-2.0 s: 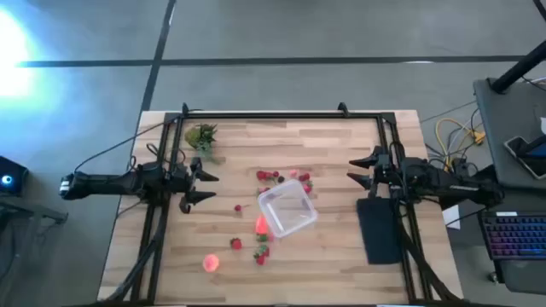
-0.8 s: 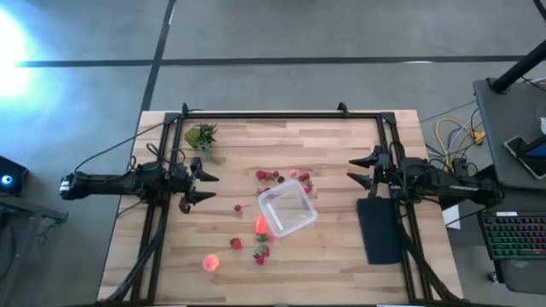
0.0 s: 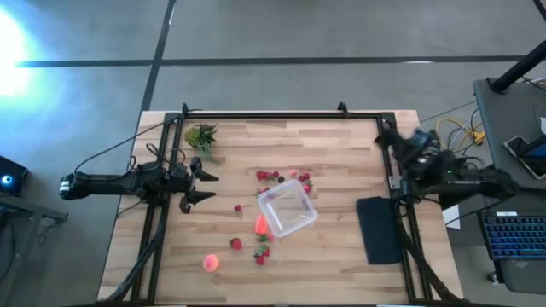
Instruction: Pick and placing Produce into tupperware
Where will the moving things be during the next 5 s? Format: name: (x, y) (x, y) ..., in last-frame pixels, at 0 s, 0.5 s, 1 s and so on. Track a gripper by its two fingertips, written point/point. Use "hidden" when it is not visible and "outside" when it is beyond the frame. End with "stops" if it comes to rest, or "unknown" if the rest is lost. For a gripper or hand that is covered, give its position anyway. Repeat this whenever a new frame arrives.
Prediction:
robot's left gripper: (219, 180)/(216, 193) (211, 171)/(204, 179) (205, 166)/(197, 174) (212, 169)/(204, 176) (215, 171)/(208, 178) (215, 170)/(208, 177) (214, 167)/(208, 174) stops
robot's right gripper: (396, 132)/(385, 125) (384, 119)/(372, 109) (365, 92)/(364, 82) (348, 143)/(359, 136) (325, 165)/(333, 157) (314, 174)/(320, 165) (304, 178)/(310, 170) (304, 180)/(310, 172) (309, 178)/(314, 172) (315, 180)/(323, 172) (314, 179)/(320, 174)

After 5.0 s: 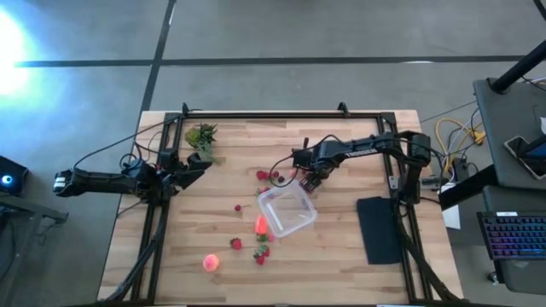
robot's right gripper: (314, 179)/(320, 174) (315, 178)/(318, 175) (316, 180)/(321, 175) (318, 182)/(320, 179) (302, 177)/(304, 174) (288, 189)/(293, 181) (306, 177)/(312, 169) (301, 172)/(306, 166) (301, 175)/(305, 170) (303, 173)/(306, 169) (304, 169)/(306, 166)

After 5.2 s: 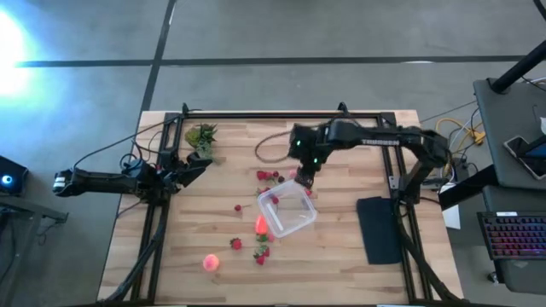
robot's right gripper: (298, 181)/(299, 178) (295, 197)/(297, 188) (318, 212)/(317, 198) (322, 214)/(326, 202) (319, 216)/(322, 205) (313, 214)/(315, 202) (311, 215)/(312, 203) (306, 216)/(308, 205) (307, 216)/(309, 205) (307, 214)/(308, 207) (306, 211)/(308, 205)

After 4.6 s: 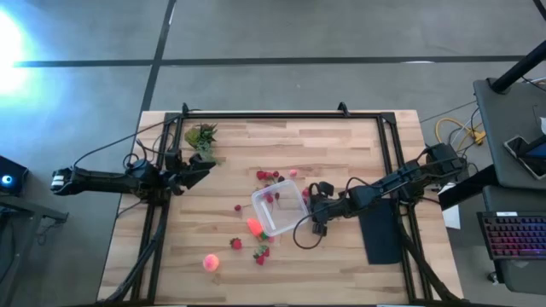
dark red cherry: (305, 200) hidden hidden hidden (286, 217) stops
robot's right gripper: (306, 214)/(307, 206) (306, 211)/(307, 205) (310, 207)/(311, 203) (303, 208)/(304, 202) (300, 207)/(301, 198) (309, 212)/(311, 200) (302, 209)/(304, 198) (301, 205)/(303, 196) (302, 202)/(303, 196) (304, 194)/(305, 192) (293, 197)/(293, 194)

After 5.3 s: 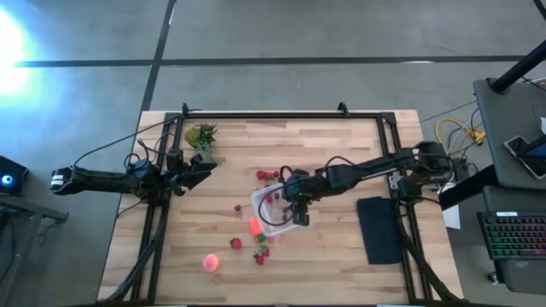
small red berry: (285, 210) (278, 211) (270, 211) stops
robot's right gripper: (286, 207)/(286, 199) (313, 197)/(310, 185) (310, 194)/(305, 182) (307, 194)/(303, 183) (306, 190)/(304, 184) (294, 190)/(293, 182) (288, 203)/(286, 191) (300, 169)/(305, 159) (295, 170)/(294, 157) (293, 175)/(293, 163) (288, 172)/(288, 161)

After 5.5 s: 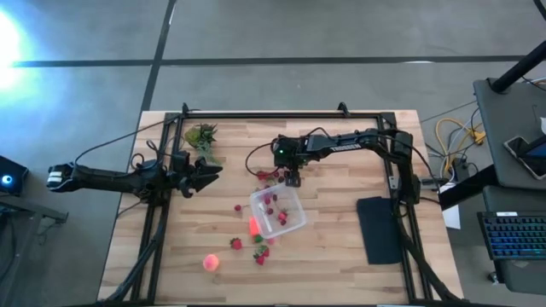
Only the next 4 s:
small pink fruit: hidden hidden (285, 169) hidden hidden hidden hidden hidden (276, 206)
robot's right gripper: (284, 174)/(284, 164) (283, 173)/(283, 163) (286, 171)/(285, 162) (284, 176)/(282, 167) (283, 172)/(282, 166) (282, 159)/(281, 153) (287, 188)/(285, 182) (283, 198)/(282, 187) (286, 177)/(293, 169)

